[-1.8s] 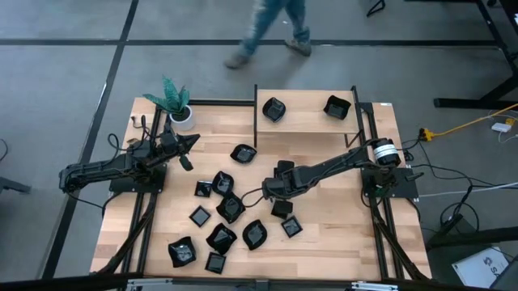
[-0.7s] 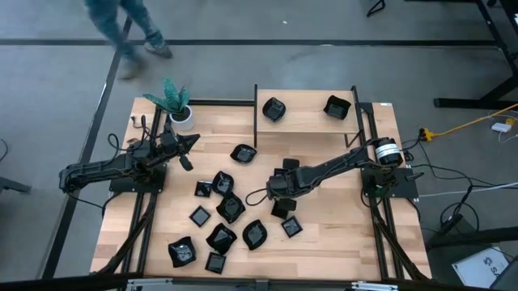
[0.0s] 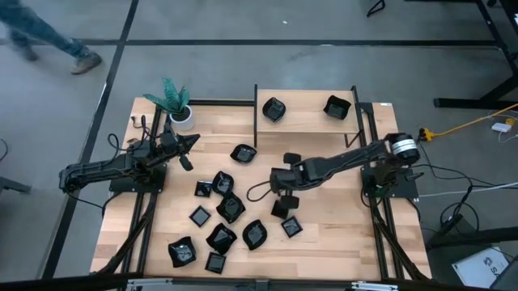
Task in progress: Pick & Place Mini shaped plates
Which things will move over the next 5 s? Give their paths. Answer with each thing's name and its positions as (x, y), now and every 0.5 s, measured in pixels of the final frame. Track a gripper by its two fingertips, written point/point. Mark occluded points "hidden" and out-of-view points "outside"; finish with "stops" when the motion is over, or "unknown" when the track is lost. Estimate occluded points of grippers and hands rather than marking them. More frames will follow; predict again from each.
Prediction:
small black square plate: (279, 175) (285, 158) (292, 133) (296, 118) hidden hidden hidden (303, 115) stops
robot's right gripper: (281, 180)/(281, 180) (287, 167)/(287, 167) (293, 140)/(293, 140) (302, 116)/(302, 116) (304, 116)/(304, 116) (304, 119)/(305, 118) (299, 124)/(302, 119) (285, 144)/(288, 136) (278, 179)/(279, 171) (272, 211)/(271, 203) (268, 220)/(268, 212)

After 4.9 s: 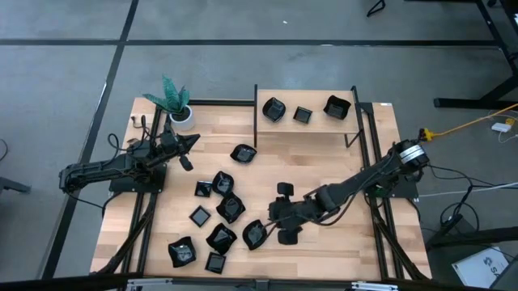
small black square plate: hidden hidden hidden hidden hidden hidden hidden hidden hidden (283, 173) (286, 156)
robot's right gripper: (268, 219)/(268, 210) (273, 225)/(274, 216) (271, 217)/(273, 210) (275, 220)/(277, 213) (274, 221)/(276, 214) (275, 219)/(277, 213) (277, 215)/(277, 214) (281, 213)/(281, 213) (282, 208)/(282, 208) (283, 179)/(283, 179) (288, 148)/(288, 148)

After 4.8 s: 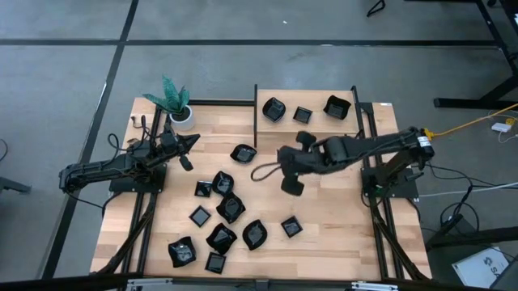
small black square plate: (286, 156) hidden hidden hidden hidden hidden (303, 113) stops
robot's right gripper: (285, 161)/(285, 161) (292, 131)/(292, 131) (300, 115)/(300, 115) (300, 116)/(300, 116) (302, 114)/(303, 112) (299, 124)/(301, 121) (295, 138)/(297, 135) (291, 162)/(292, 159) (292, 188)/(294, 185) (289, 219)/(290, 215) (284, 241)/(284, 237)

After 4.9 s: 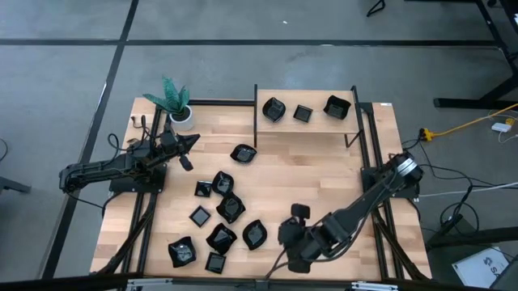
small black square plate: (291, 226) (291, 226) (291, 226) (291, 226) (291, 226) (291, 226) (292, 226) (293, 226) (294, 225) (294, 216) (287, 194)
robot's right gripper: (284, 238)/(284, 235) (285, 244)/(284, 241) (293, 237)/(293, 234) (295, 237)/(294, 229) (295, 237)/(294, 229) (295, 237)/(293, 229) (295, 234)/(294, 232) (296, 235)/(296, 235) (296, 232)/(296, 231) (297, 223)/(297, 223) (288, 199)/(288, 199)

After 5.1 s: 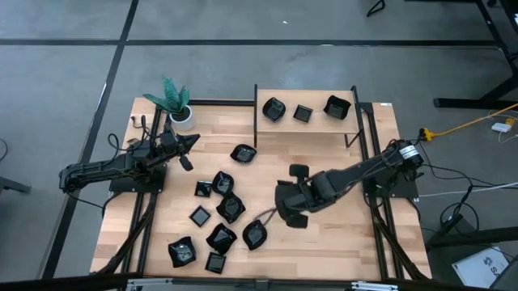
small black square plate: (285, 188) (282, 161) hidden hidden hidden hidden hidden hidden hidden (301, 118) (301, 118)
robot's right gripper: (287, 194)/(287, 194) (283, 166)/(283, 166) (288, 132)/(288, 132) (302, 121)/(302, 120) (303, 116)/(303, 116) (303, 118)/(304, 116) (298, 120)/(302, 113) (292, 124)/(296, 117) (276, 161)/(279, 153) (260, 204)/(259, 195) (243, 222)/(241, 214)

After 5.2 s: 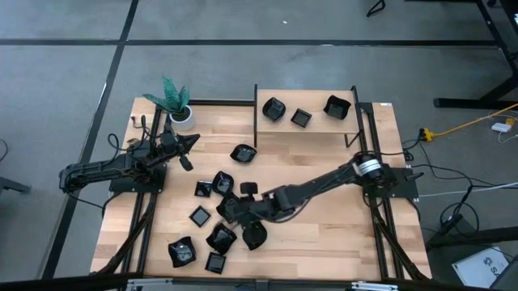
robot's right gripper: (237, 217)/(237, 208) (236, 205)/(237, 197) (236, 202)/(238, 195) (236, 202)/(238, 195) (233, 203)/(233, 195) (231, 196)/(231, 189) (232, 198)/(233, 190) (235, 198)/(236, 191) (235, 199)/(236, 193) (236, 196)/(236, 196) (234, 198)/(234, 198)

